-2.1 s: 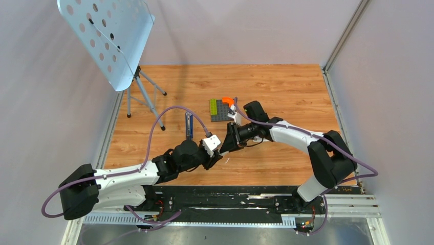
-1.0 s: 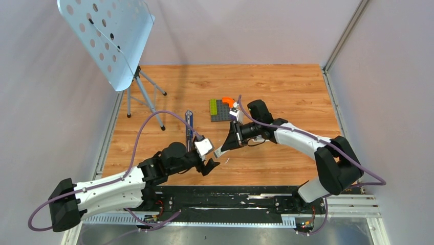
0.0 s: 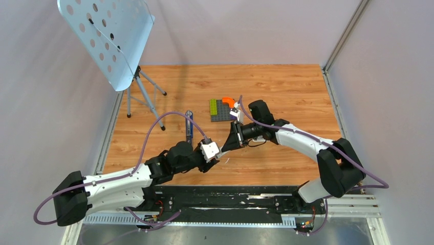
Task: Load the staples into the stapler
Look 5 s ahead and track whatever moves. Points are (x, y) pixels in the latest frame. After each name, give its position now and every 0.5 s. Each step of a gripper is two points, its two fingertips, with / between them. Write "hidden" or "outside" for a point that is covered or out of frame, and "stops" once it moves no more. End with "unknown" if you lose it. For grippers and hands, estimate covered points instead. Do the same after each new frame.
white staple box sleeve: (221, 153) (222, 153) (222, 152) (224, 151) (227, 149) (232, 142) (236, 139) (238, 144) (240, 145) (241, 146) hidden
small tray of grey staples: hidden hidden hidden (220, 154) (220, 154) (221, 156) (222, 159) (222, 162) stops
robot's left gripper: (215, 150)/(220, 160) (217, 152)/(220, 158) (217, 152)/(220, 158) (219, 151)/(221, 156) (218, 152)/(220, 157) (215, 156)/(218, 161) (216, 162)/(219, 166) (216, 161)/(220, 168) (211, 145)/(220, 152) (208, 146)/(214, 147) (209, 157)/(214, 158)
robot's right gripper: (222, 150)/(223, 150) (222, 150)/(223, 150) (223, 150)/(224, 150) (225, 148)/(226, 149) (227, 147)/(228, 148) (236, 141)/(237, 141) (237, 138)/(239, 138) (237, 144)/(240, 145) (240, 137)/(249, 138) (230, 148)/(235, 147) (219, 154)/(223, 153)

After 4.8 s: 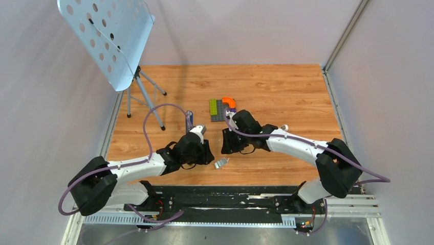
robot's right gripper: (222, 152)/(226, 151) (218, 156)/(222, 155) (220, 162)/(223, 160) (221, 162)/(223, 161) (220, 161)/(222, 161) (219, 162)/(221, 162) (218, 159)/(219, 159) (219, 159)/(221, 159) (220, 162)/(222, 162) (217, 162)/(219, 161) (217, 157)/(219, 157)

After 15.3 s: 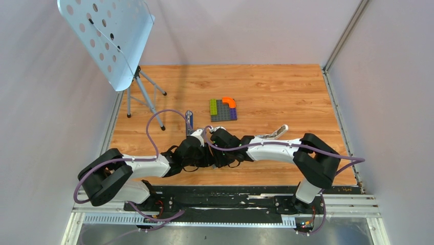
robot's right gripper: (216, 164)/(220, 162) (214, 162)/(219, 160) (215, 163)/(220, 161) (215, 164)/(221, 162) (215, 164)/(220, 162) (214, 158)/(218, 156) (217, 161)/(221, 159) (217, 161)/(221, 160) (218, 162)/(222, 161) (216, 162)/(219, 161) (213, 155)/(216, 153)

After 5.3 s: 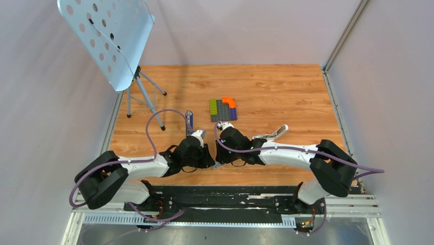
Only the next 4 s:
robot's left gripper: (211, 162)/(214, 162) (209, 156)/(214, 157) (211, 158)/(217, 161) (212, 160)/(216, 163) (212, 160)/(215, 161) (215, 151)/(218, 152) (221, 141)/(222, 141) stops
robot's right gripper: (216, 159)/(220, 158) (223, 154)/(227, 152) (232, 152)/(239, 151) (234, 152)/(241, 150) (233, 152)/(239, 150) (230, 151)/(234, 149) (221, 150)/(224, 148) stops

